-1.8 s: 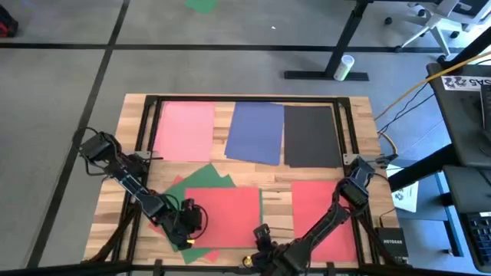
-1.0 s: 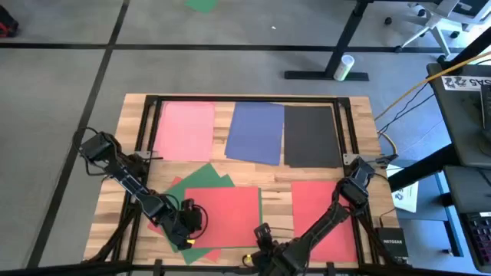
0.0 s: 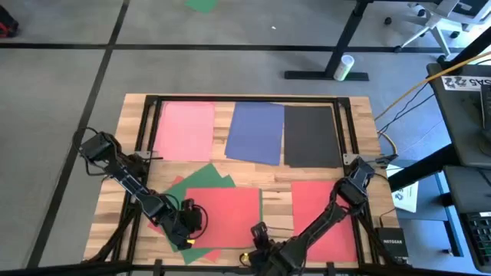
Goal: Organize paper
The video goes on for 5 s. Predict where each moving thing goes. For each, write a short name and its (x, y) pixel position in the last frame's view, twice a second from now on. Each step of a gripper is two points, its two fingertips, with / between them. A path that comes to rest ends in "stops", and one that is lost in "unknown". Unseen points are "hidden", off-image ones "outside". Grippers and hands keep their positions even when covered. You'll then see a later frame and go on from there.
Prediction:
right gripper: (245, 256)/(253, 245) (247, 253)/(257, 244) (249, 250)/(259, 242) (249, 251)/(259, 243) (247, 255)/(256, 248) (246, 255)/(255, 248) (247, 254)/(257, 247) (246, 251)/(257, 245) (245, 249)/(256, 242) (244, 246)/(253, 240) (244, 242)/(250, 238)

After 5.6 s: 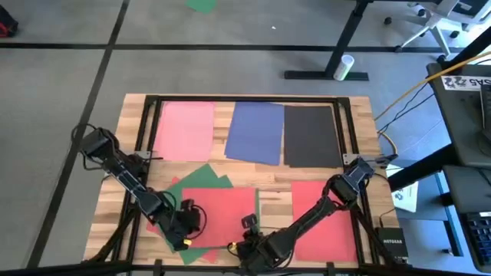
red paper sheet: (219, 217) (221, 216) (231, 211) (239, 208) (240, 203) (241, 198) (244, 196) (249, 203) (246, 209) (242, 196) (260, 175)
right gripper: (245, 238)/(247, 237) (247, 236)/(249, 235) (258, 227)/(260, 226) (268, 217)/(271, 217) (271, 210)/(274, 211) (273, 203)/(276, 204) (274, 201)/(277, 202) (269, 219)/(272, 219) (259, 227)/(262, 225) (255, 206)/(256, 204) (280, 175)/(282, 173)

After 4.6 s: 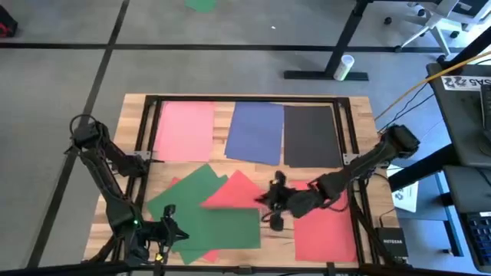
red paper sheet: (242, 193) (265, 170) (274, 173) (284, 176) (292, 194) (300, 212) (294, 225) (286, 228) (280, 226) (278, 223) (272, 214)
left gripper: (189, 238)/(189, 235) (189, 238)/(189, 235) (189, 238)/(189, 235) (189, 238)/(189, 235) (189, 237)/(189, 235) (189, 237)/(189, 235) (192, 234)/(193, 231) (194, 232)/(195, 229) (196, 231)/(196, 228) stops
right gripper: (255, 201)/(255, 199) (286, 169)/(288, 166) (293, 168)/(295, 166) (299, 166)/(302, 165) (311, 177)/(314, 176) (324, 188)/(326, 186) (328, 201)/(330, 200) (324, 205)/(326, 204) (319, 204)/(321, 202) (316, 201)/(319, 200) (312, 196)/(314, 194)

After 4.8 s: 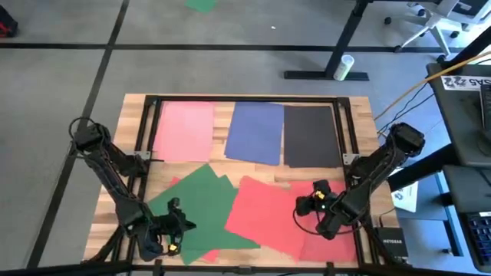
red paper sheet: (272, 217) (277, 204) (287, 190) (284, 195) (283, 199) (283, 199) (284, 198) stops
green paper sheet 1: (222, 219) (222, 219) (222, 219) (222, 219) (222, 219) (223, 218) (225, 216) (227, 213) (229, 211) (229, 208) (229, 206)
green paper sheet 3: (206, 219) (206, 219) (206, 219) (206, 219) (206, 219) (207, 218) (209, 216) (211, 214) (213, 213) stops
second red paper sheet: (194, 219) (194, 219) (194, 219) (194, 219) (194, 219) (194, 218) (197, 217) (199, 215) (200, 214) stops
left gripper: (196, 227)/(196, 225) (196, 226)/(197, 224) (199, 224)/(200, 221) (205, 219)/(206, 216) (217, 217)/(217, 214) (228, 207)/(229, 204) (230, 203)/(231, 200) (233, 200)/(233, 197) (234, 197)/(235, 194) (234, 194)/(235, 191) (233, 192)/(234, 189)
right gripper: (312, 198)/(315, 196) (313, 187)/(315, 185) (317, 171)/(320, 169) (318, 173)/(320, 172) (314, 178)/(319, 176) (306, 190)/(320, 185) (303, 192)/(318, 187) (299, 194)/(315, 189) (306, 198)/(324, 191) (307, 193)/(325, 186) (300, 192)/(317, 183)

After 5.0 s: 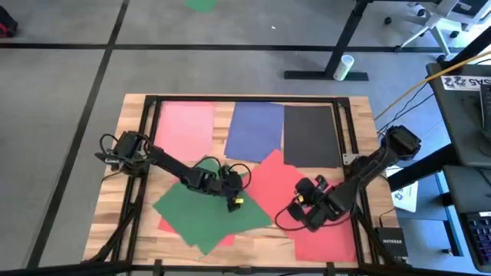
red paper sheet: (285, 195) (285, 195) (285, 195) (285, 198) (283, 205) stops
green paper sheet 1: (229, 205) (225, 214) (217, 224) stops
green paper sheet 2: (199, 201) (192, 206) (186, 212) stops
green paper sheet 3: (215, 209) (208, 216) (201, 224) stops
second red paper sheet: (203, 211) (196, 217) (189, 224) stops
left gripper: (234, 191)/(235, 188) (228, 202)/(229, 199) (216, 219)/(217, 215) (214, 216)/(216, 213) (216, 215)/(218, 212) (217, 215)/(219, 212) (216, 216)/(218, 213) stops
right gripper: (300, 192)/(317, 183) (296, 190)/(315, 181) (305, 196)/(323, 188) (314, 199)/(333, 192) (314, 204)/(333, 198) (309, 210)/(327, 204) (300, 226)/(317, 222) (290, 241)/(308, 239) (284, 250)/(302, 249) (283, 249)/(301, 248) (282, 246)/(299, 245)

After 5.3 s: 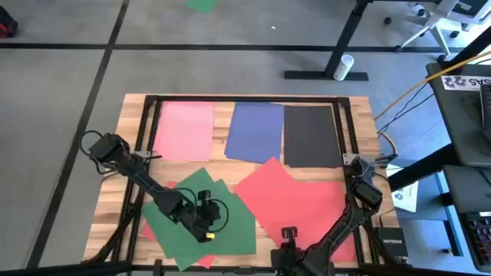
red paper sheet: (279, 203) (279, 203) (278, 204) (276, 218) (276, 219) (275, 222) (275, 224) (275, 223) (284, 220) stops
green paper sheet 1: (217, 224) (217, 224) (217, 224) (219, 221) (219, 221) (214, 230) (213, 233) stops
left gripper: (214, 219)/(216, 215) (224, 202)/(226, 199) (229, 199)/(230, 195) (232, 195)/(233, 192) (232, 195)/(233, 192) (224, 206)/(226, 203) (215, 215)/(217, 212) (209, 218)/(210, 215) stops
right gripper: (282, 245)/(298, 243) (285, 240)/(302, 242) (285, 241)/(301, 243) (275, 252)/(292, 254) (269, 232)/(284, 235) (266, 209)/(281, 213) (263, 190)/(275, 187) (265, 189)/(273, 178) (278, 190)/(285, 176) (266, 192)/(274, 178) (262, 198)/(269, 184)

